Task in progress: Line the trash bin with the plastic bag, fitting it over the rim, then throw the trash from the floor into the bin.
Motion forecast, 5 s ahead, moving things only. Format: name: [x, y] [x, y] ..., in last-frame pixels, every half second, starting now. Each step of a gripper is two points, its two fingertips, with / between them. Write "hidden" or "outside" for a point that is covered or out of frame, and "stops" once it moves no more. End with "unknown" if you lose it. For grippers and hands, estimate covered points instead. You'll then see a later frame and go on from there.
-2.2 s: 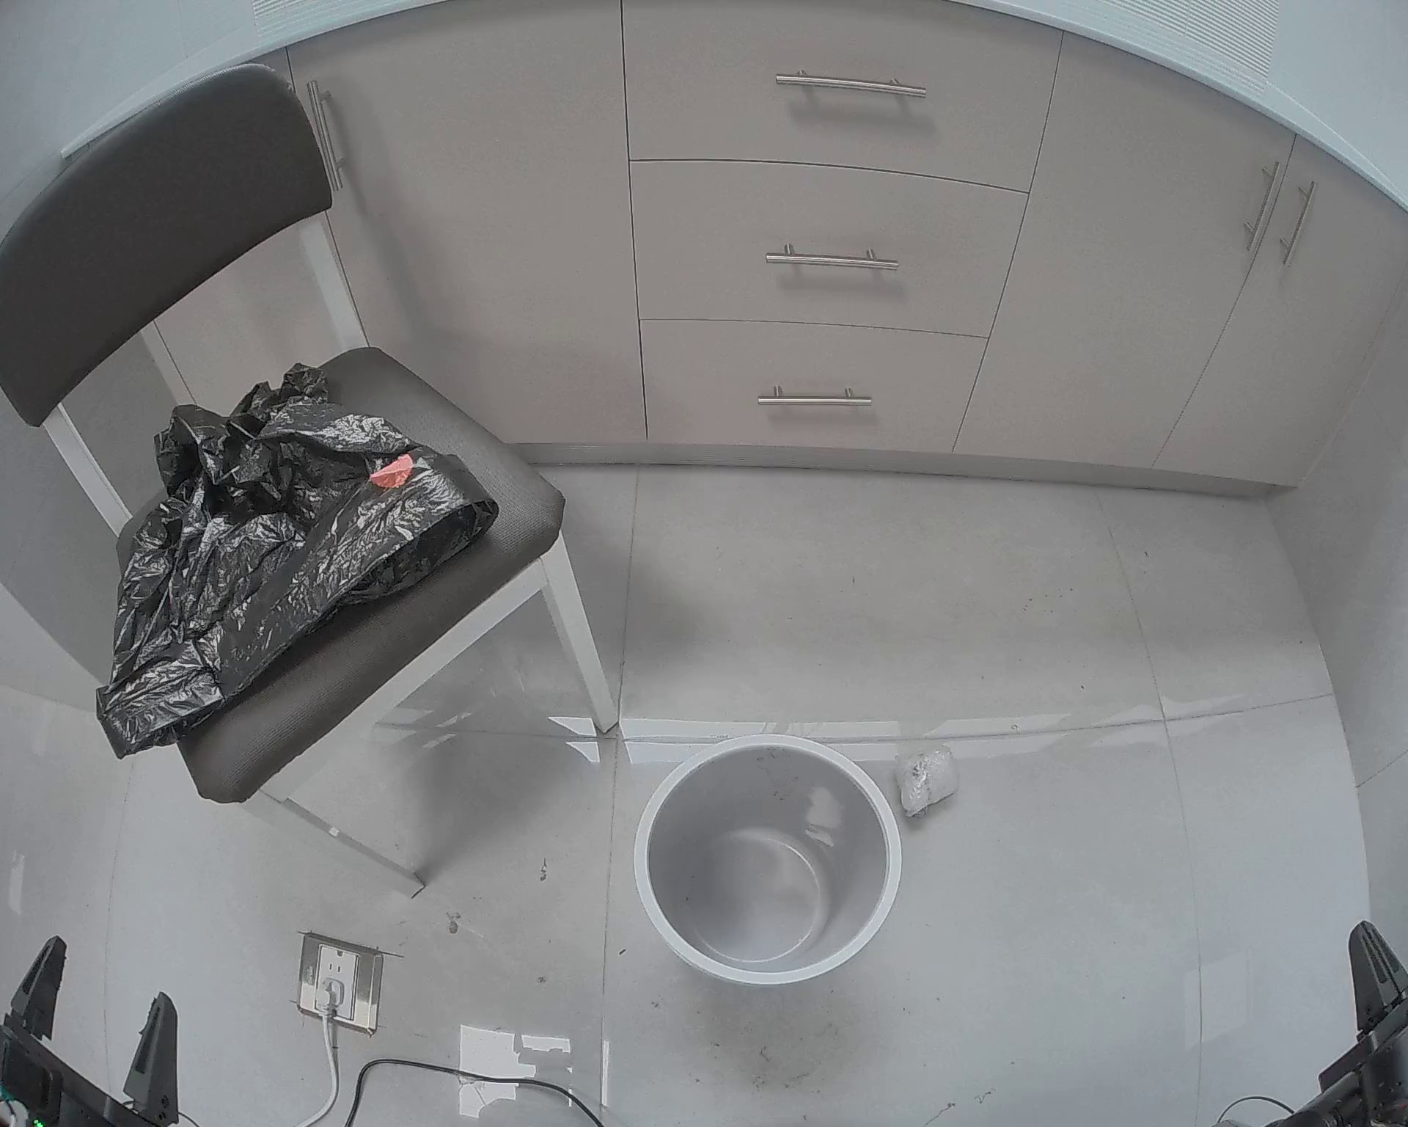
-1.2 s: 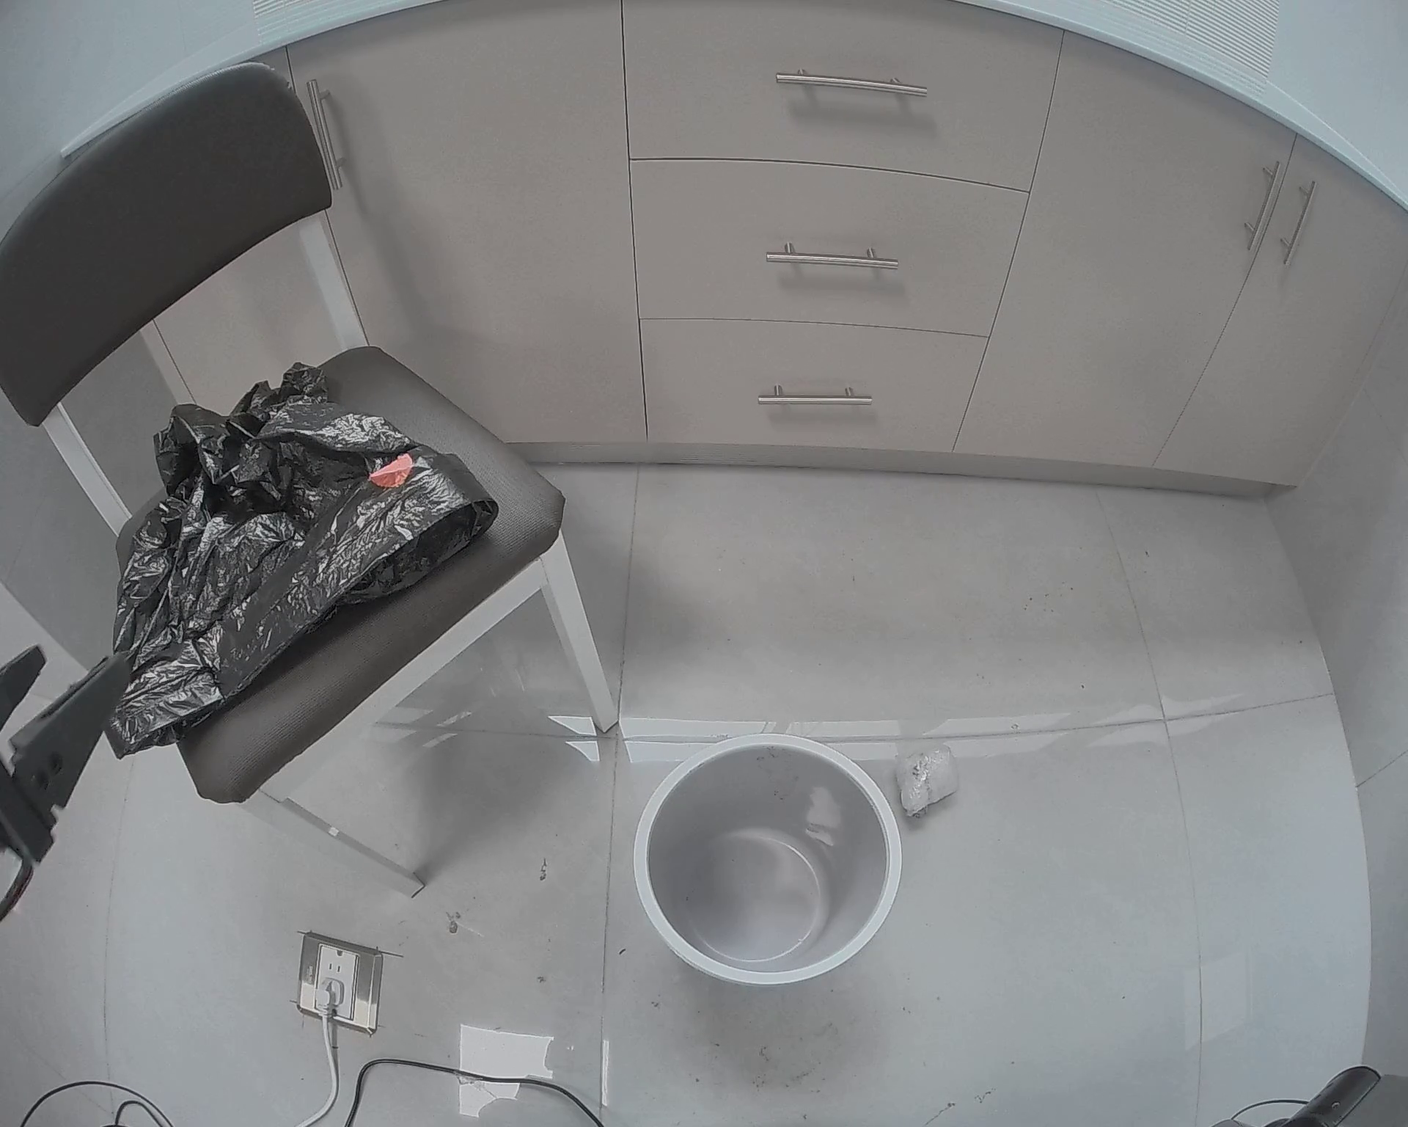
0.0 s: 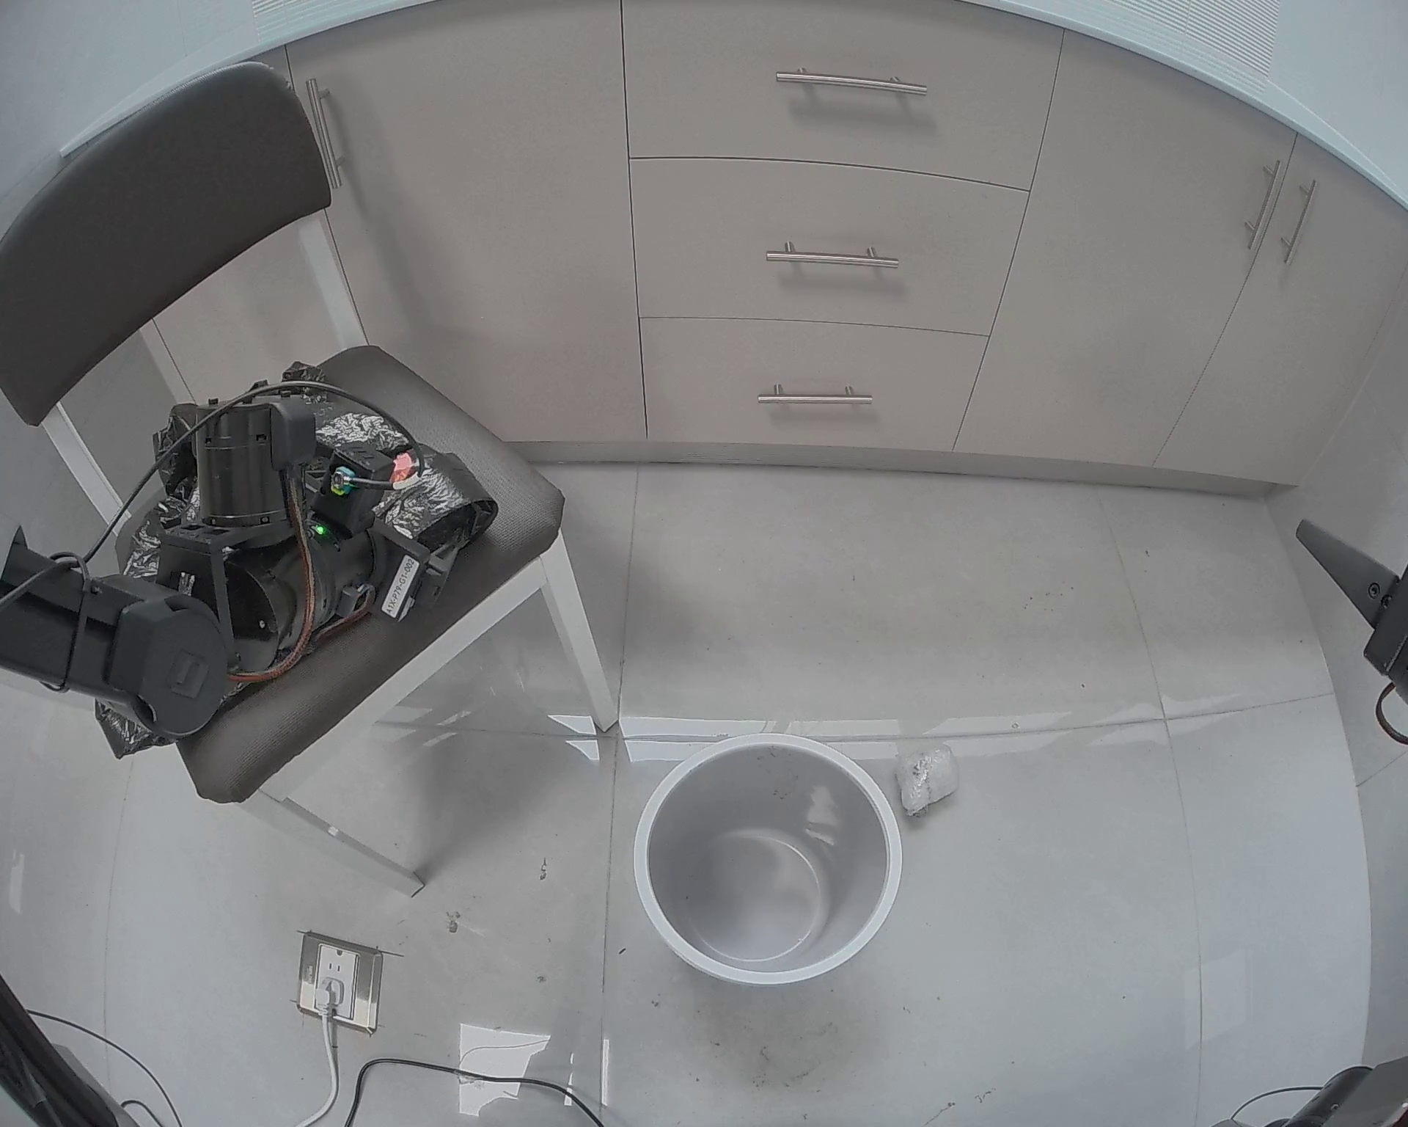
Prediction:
black plastic bag: [273, 546] [273, 546] [273, 546] [264, 541] [252, 535] [275, 522] [420, 503] [565, 483] [657, 485] [682, 491] [674, 488]
robot's left gripper: [340, 481]/[447, 544] [335, 453]/[442, 513] [344, 447]/[448, 503] [378, 453]/[383, 455] [339, 410]/[344, 409] [345, 327]/[347, 320] [463, 241]/[465, 231] [568, 223]/[575, 214] [670, 158]/[678, 149] [681, 172]/[689, 162] [684, 189]/[692, 180]
robot's right gripper: [1306, 528]/[1307, 530] [1306, 530]/[1308, 531] [1308, 529]/[1310, 530] [1309, 529]/[1311, 531] [1291, 551]/[1293, 553] [1227, 610]/[1230, 610] [1167, 676]/[1171, 676] [1084, 751]/[1089, 749] [885, 858]/[1005, 787] [721, 833]/[858, 753] [672, 891]/[815, 801]

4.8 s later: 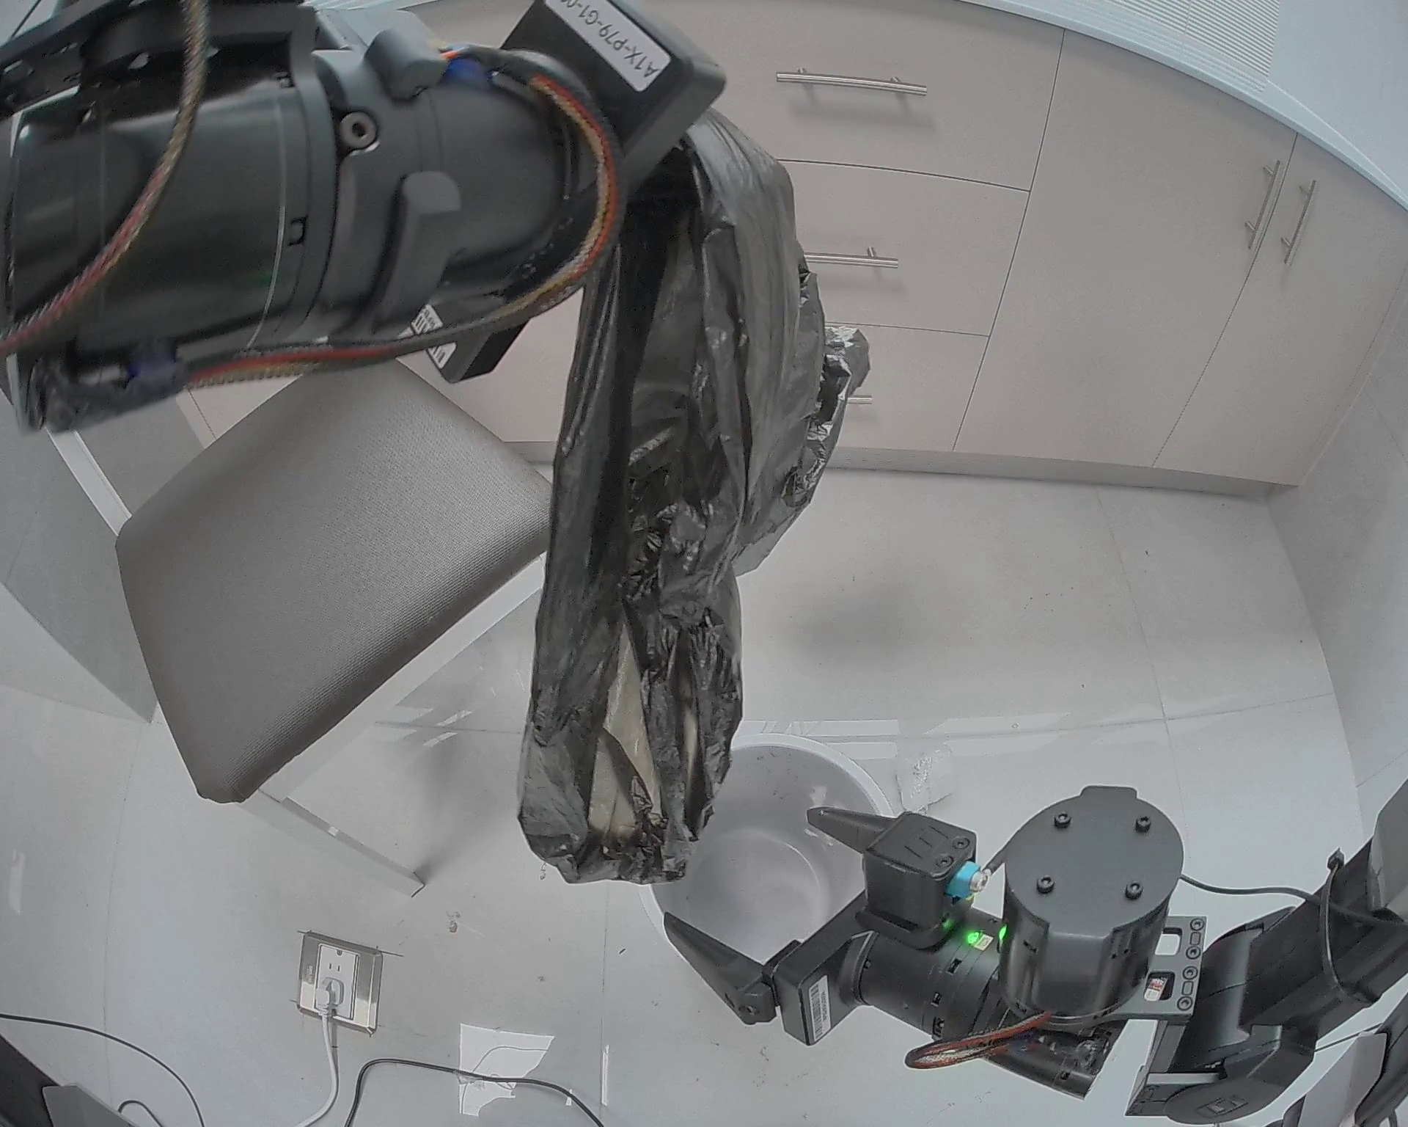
black plastic bag: [667, 475] [686, 506] [689, 518] [750, 622] [794, 730] [824, 815] [845, 886] [858, 942] [832, 938] [794, 891] [763, 860]
robot's left gripper: [683, 182]/[691, 173] [687, 198]/[695, 189] [687, 224]/[696, 215] [689, 443]/[698, 436] [705, 617]/[713, 613] [702, 735]/[709, 732] [721, 831]/[728, 829] [718, 863]/[725, 861] [702, 861]/[708, 858] [681, 800]/[686, 797] [663, 781]/[668, 778]
robot's right gripper: [679, 914]/[818, 816] [642, 807]/[795, 743] [714, 756]/[743, 748] [875, 710]/[882, 708] [967, 735]/[973, 733] [1012, 747]/[1018, 744] [1046, 830]/[1052, 826] [1032, 910]/[1037, 906] [987, 907]/[993, 903] [941, 864]/[946, 861] [895, 811]/[901, 809]

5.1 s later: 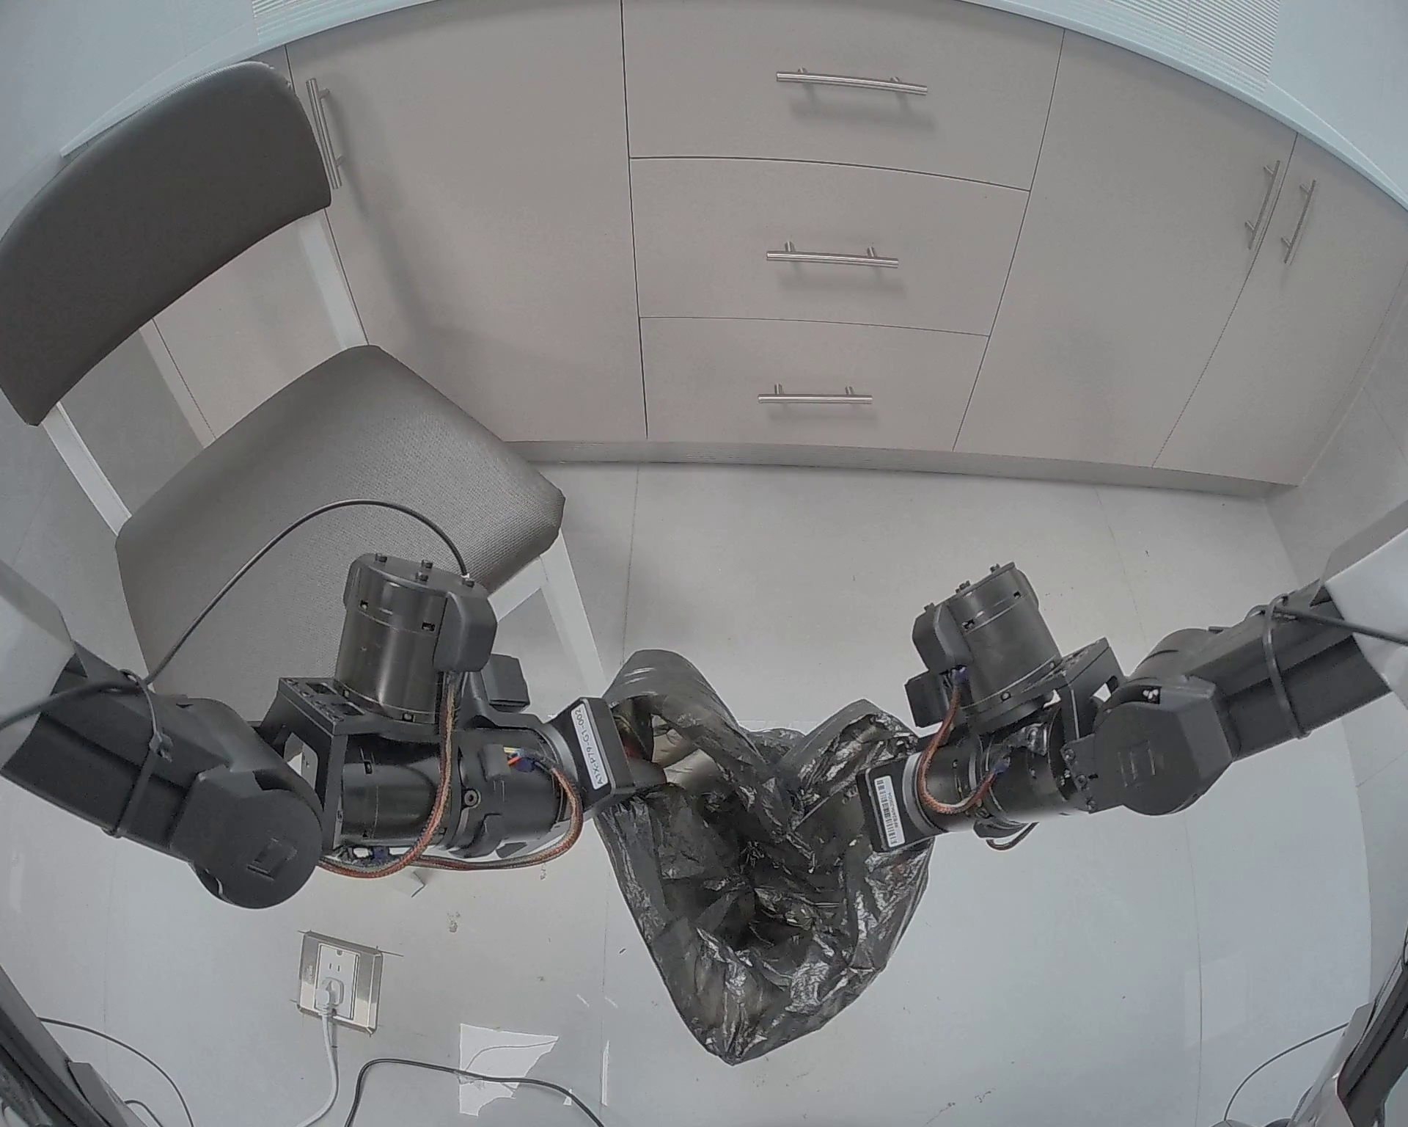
black plastic bag: [757, 854] [733, 848] [730, 854] [738, 870] [746, 886] [761, 890] [777, 891] [774, 895] [768, 892] [760, 886] [759, 883]
robot's left gripper: [657, 778]/[662, 775] [644, 767]/[648, 764] [651, 781]/[655, 779] [656, 811]/[660, 809] [659, 830]/[663, 828] [667, 826]/[671, 825] [674, 833]/[679, 833] [660, 837]/[664, 836] stops
robot's right gripper: [879, 801]/[884, 799] [840, 812]/[845, 811] [829, 819]/[834, 818] [854, 844]/[859, 843] [870, 869]/[875, 867] [884, 874]/[889, 873] [918, 873]/[923, 871] [918, 877]/[923, 876] [900, 880]/[939, 868] [862, 864]/[961, 826] [796, 889]/[893, 827]

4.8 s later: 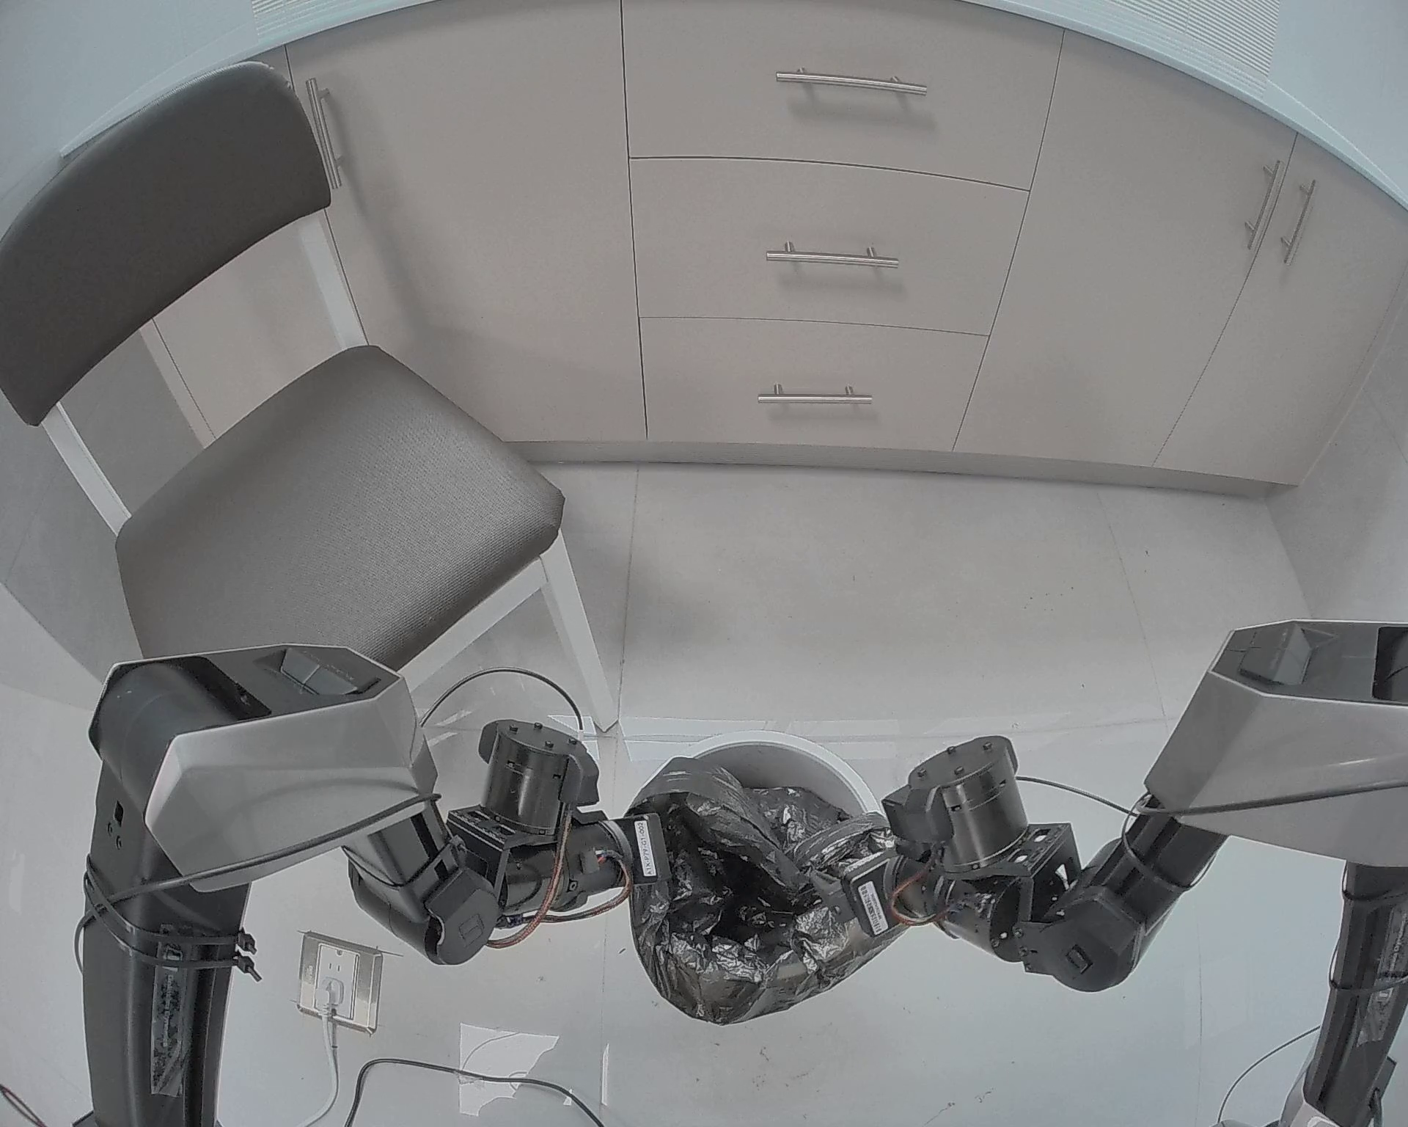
black plastic bag: [759, 885] [759, 881] [759, 877] [761, 865] [759, 854] [753, 847] [726, 845] [700, 843] [719, 863] [740, 867] [736, 852]
round white trash bin: [761, 856] [761, 856] [761, 856] [761, 856] [759, 853] [753, 850] [728, 847] [704, 845] [724, 862] [740, 865] [738, 852]
robot's left gripper: [662, 837]/[667, 836] [662, 837]/[667, 836] [663, 832]/[668, 831] [665, 826]/[669, 826] [662, 822]/[667, 822] [642, 808]/[676, 808] [599, 785]/[685, 780] [597, 796]/[683, 791] [613, 815]/[702, 812] [626, 812]/[718, 810] [616, 818]/[710, 818]
robot's right gripper: [824, 873]/[924, 817] [784, 889]/[877, 824] [801, 822]/[891, 759] [794, 748]/[888, 697] [793, 703]/[885, 659] [790, 704]/[882, 661] [783, 700]/[876, 657] [788, 709]/[880, 668] [800, 719]/[894, 676] [793, 733]/[891, 683] [783, 766]/[881, 712]

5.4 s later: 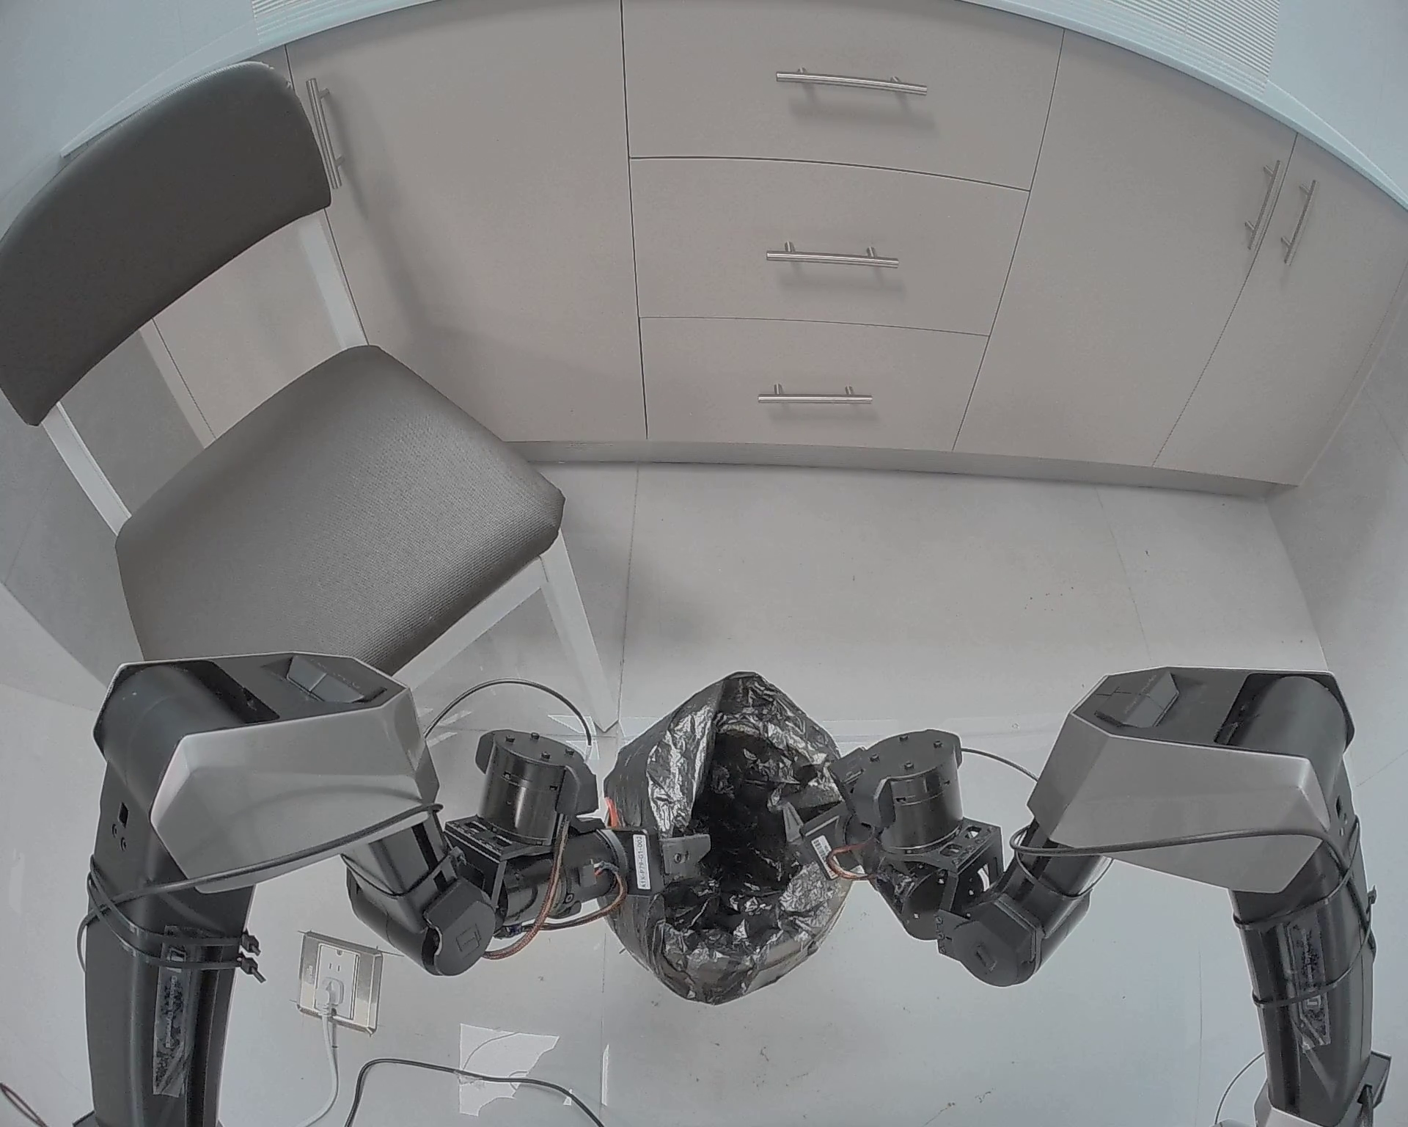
black plastic bag: [728, 836] [739, 825] [742, 825] [743, 825] [740, 824] [769, 811] [790, 804] stops
round white trash bin: [733, 839] [741, 830] [743, 830] [744, 830] [744, 829] [771, 817] [792, 809] stops
robot's left gripper: [610, 838]/[705, 840] [625, 825]/[723, 826] [630, 822]/[730, 834] [622, 835]/[721, 854] [611, 828]/[708, 846] [578, 808]/[680, 830] [578, 804]/[680, 825] [585, 782]/[690, 795] [627, 784]/[727, 800] [608, 796]/[706, 811] [608, 789]/[708, 799]
robot's right gripper: [798, 805]/[894, 749] [802, 815]/[895, 761] [814, 789]/[906, 741] [843, 785]/[933, 741] [859, 793]/[949, 749] [875, 794]/[965, 750] [874, 792]/[964, 748] [866, 770]/[962, 728] [867, 759]/[964, 719] [867, 767]/[963, 729] [871, 767]/[968, 730]

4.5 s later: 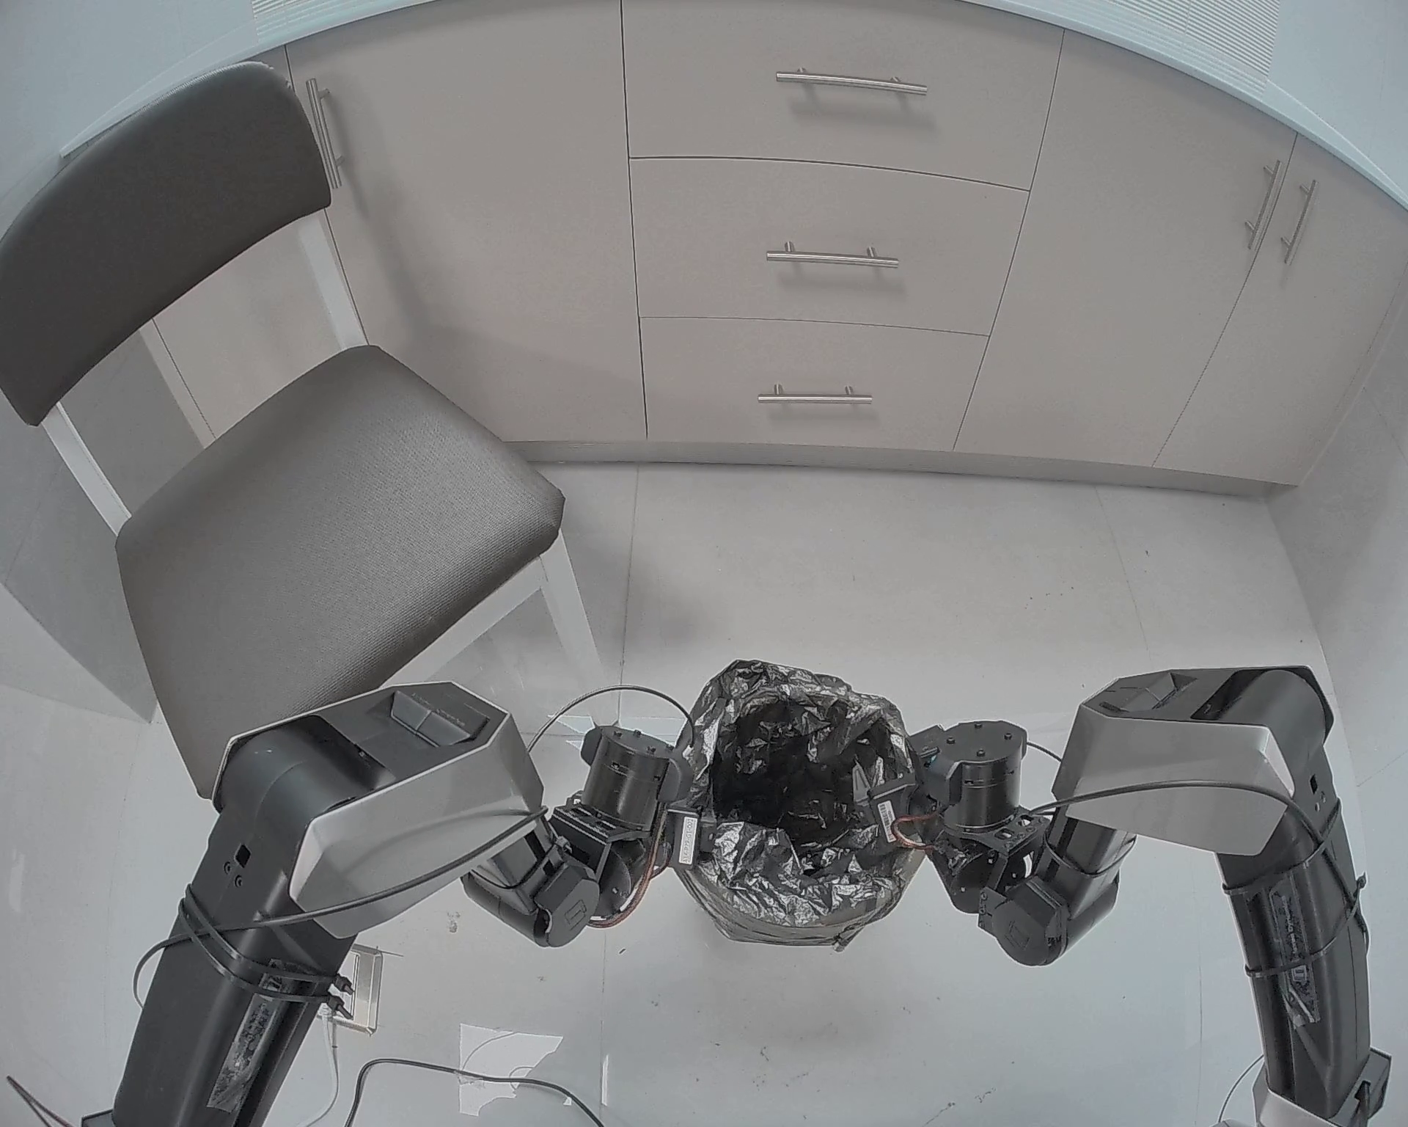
robot's left gripper: [608, 796]/[706, 811] [608, 789]/[708, 799] [653, 747]/[769, 738] [493, 738]/[621, 724] [259, 815]/[359, 802] [97, 907]/[179, 912] [20, 953]/[96, 950] outside/[75, 951] [19, 951]/[104, 963] [50, 946]/[144, 979] [51, 949]/[146, 983]
robot's right gripper: [867, 767]/[963, 729] [871, 767]/[968, 730] [874, 740]/[977, 712] [912, 718]/[1022, 691] [958, 733]/[1070, 704] [980, 672]/[1093, 648] [958, 587]/[1072, 569] [927, 567]/[1038, 550] [911, 577]/[1018, 558] [906, 594]/[1011, 573] [915, 593]/[1018, 571]

